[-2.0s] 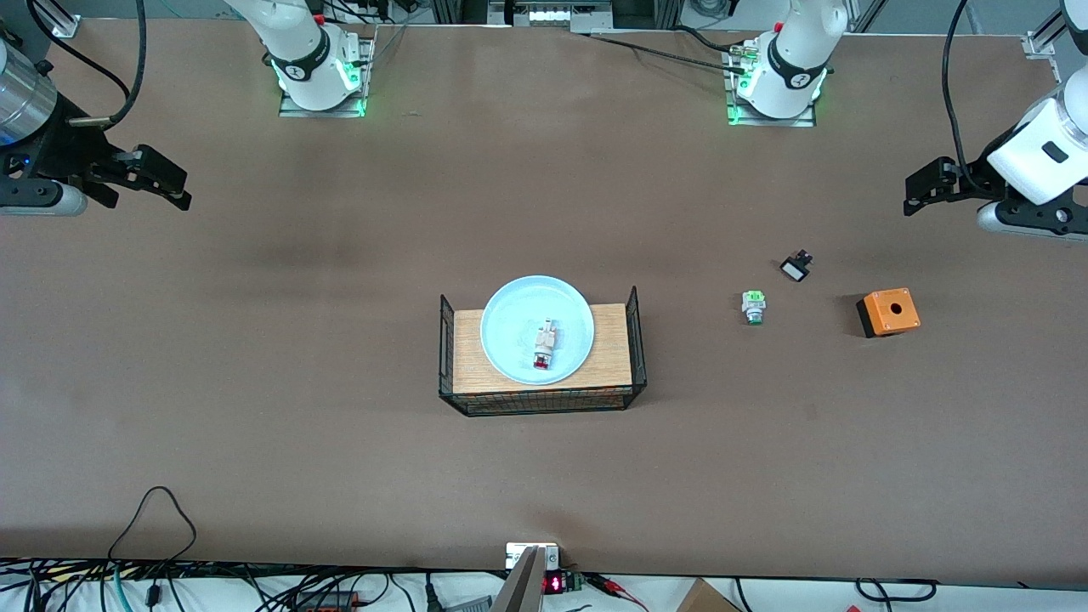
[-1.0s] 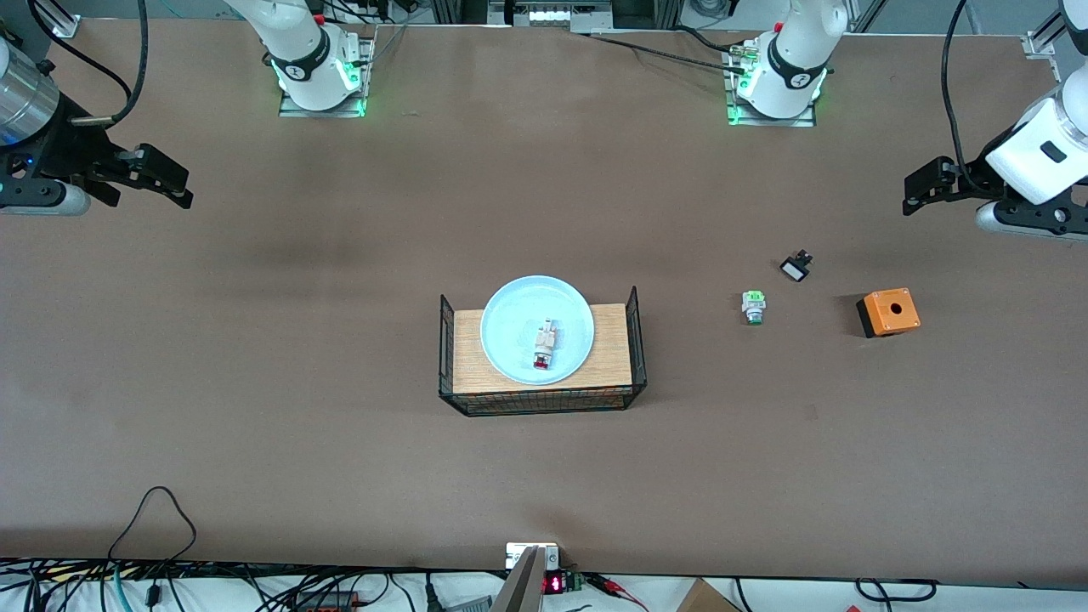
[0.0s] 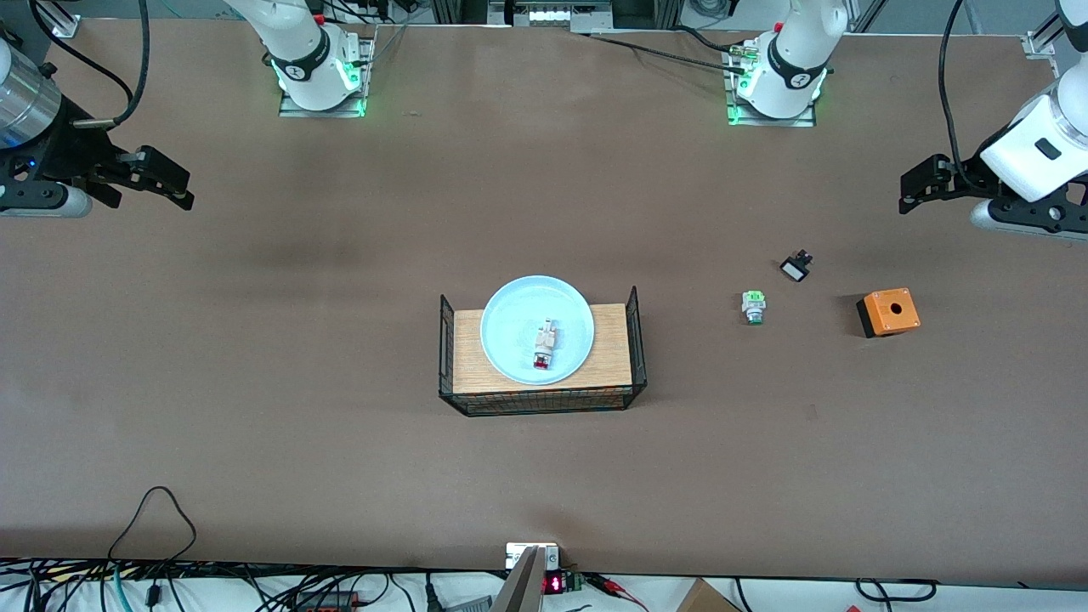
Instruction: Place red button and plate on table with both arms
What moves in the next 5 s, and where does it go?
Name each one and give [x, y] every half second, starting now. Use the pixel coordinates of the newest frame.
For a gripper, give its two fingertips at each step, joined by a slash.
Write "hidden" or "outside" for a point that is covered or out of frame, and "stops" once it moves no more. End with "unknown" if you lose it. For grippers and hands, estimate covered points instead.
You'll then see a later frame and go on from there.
robot's right gripper: [121, 202]/[187, 205] [181, 211]/[248, 206] [258, 242]/[321, 230] [271, 273]/[335, 259] [295, 275]/[358, 258] [328, 268]/[390, 249] [351, 259]/[412, 242] [385, 250]/[445, 234] [391, 249]/[450, 233] stops

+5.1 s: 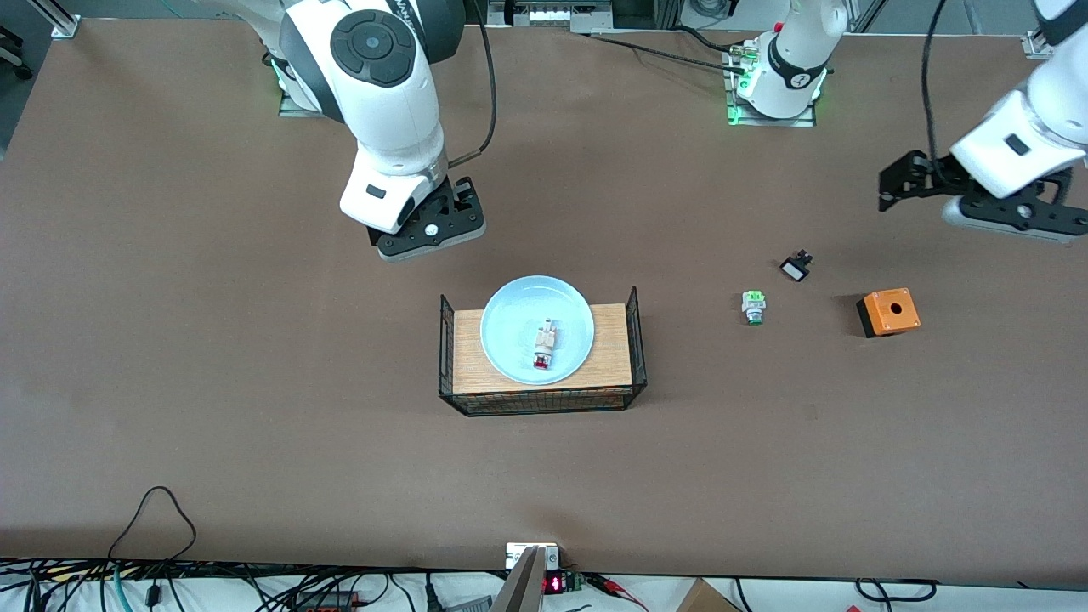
red button with white body: [544, 345] [544, 345] [544, 345] [544, 345] [544, 345] [544, 345] [544, 345] [544, 345] [544, 346] [548, 345] [590, 318]
robot's left gripper: [882, 206]/[950, 217] [851, 210]/[920, 219] [827, 208]/[893, 216] [763, 215]/[827, 219] [642, 257]/[702, 258] [559, 304]/[616, 304] [510, 303]/[565, 304] [517, 325]/[570, 325] [527, 331]/[558, 332] [531, 334]/[550, 334] [601, 302]/[622, 299]
robot's right gripper: [399, 248]/[458, 230] [404, 248]/[462, 230] [376, 255]/[435, 241] [309, 267]/[372, 260] [273, 276]/[335, 268] [283, 273]/[344, 264] [284, 271]/[345, 261] [284, 270]/[345, 261] [284, 270]/[345, 261] [285, 270]/[346, 260] [317, 260]/[377, 247]

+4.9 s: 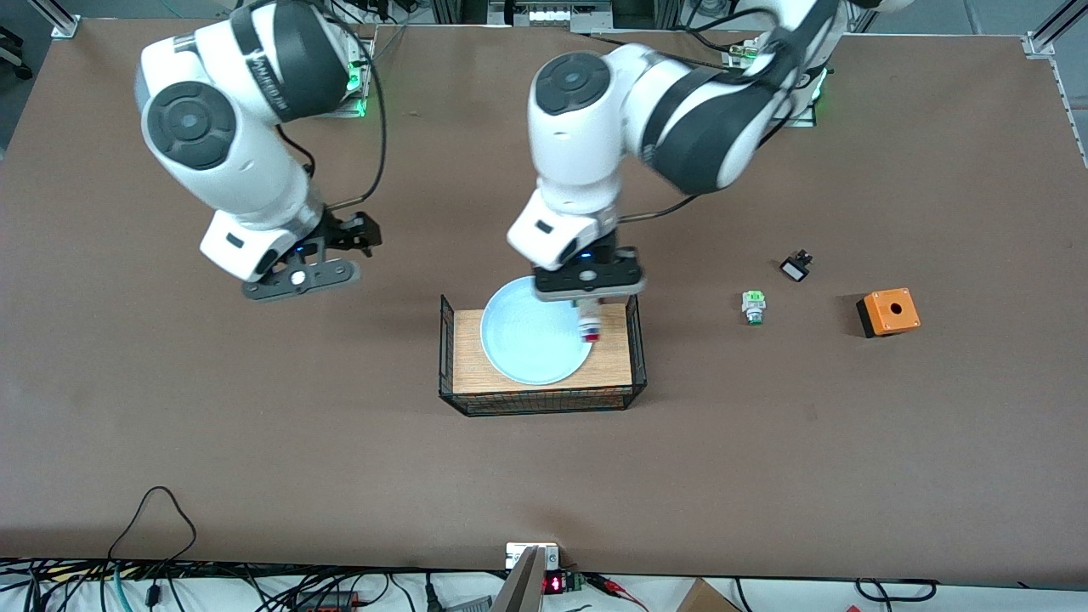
light blue plate: [537, 330] [537, 330] [537, 330] [537, 330] [537, 330] [537, 330] [529, 324] [522, 310] [488, 292] [385, 310] [265, 350]
red button with white body: [590, 318] hidden hidden [808, 371] stops
robot's left gripper: [576, 302]/[597, 300] [724, 339]/[746, 339] [790, 361]/[809, 363] [804, 360]/[819, 364] [793, 356]/[820, 363] [822, 333]/[875, 347] [845, 277]/[908, 292] [868, 229]/[938, 238] [886, 233]/[956, 238] stops
robot's right gripper: [306, 263]/[366, 252] [367, 242]/[425, 225] [454, 225]/[503, 201] [523, 242]/[553, 214] [527, 285]/[547, 252] [527, 289]/[543, 261] [535, 281]/[539, 275] [541, 273]/[541, 273] [528, 236]/[529, 236] [408, 259]/[409, 258] [292, 294]/[293, 292]

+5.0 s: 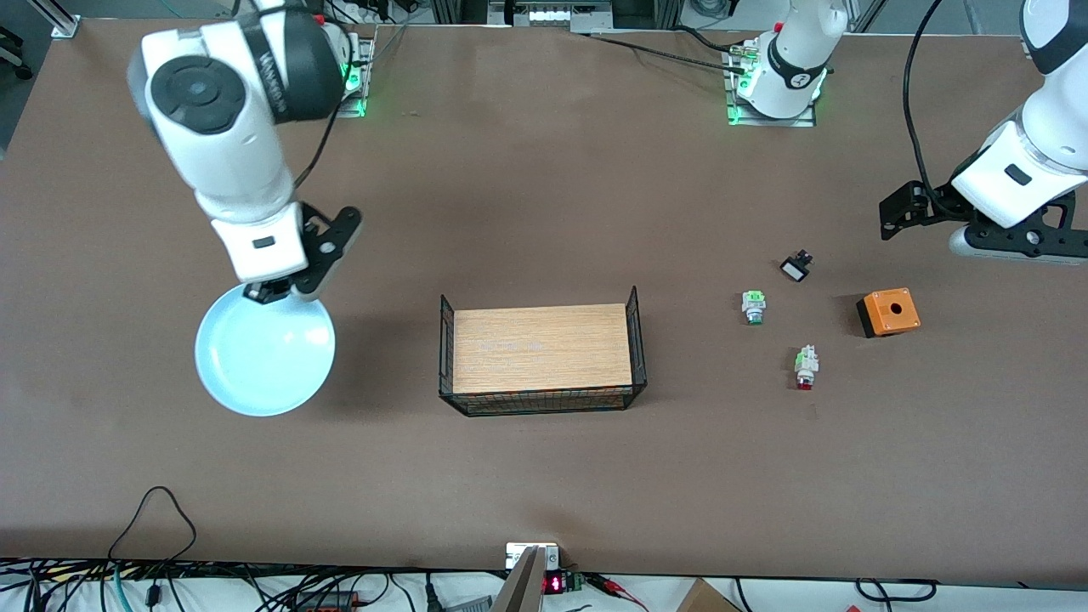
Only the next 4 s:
robot's right gripper: [295, 292]/[296, 291] [268, 312]/[269, 311] [273, 318]/[273, 317] [292, 322]/[293, 321] [280, 338]/[294, 316] [226, 354]/[258, 314] [181, 321]/[231, 284] [138, 254]/[203, 233] [123, 205]/[190, 201]

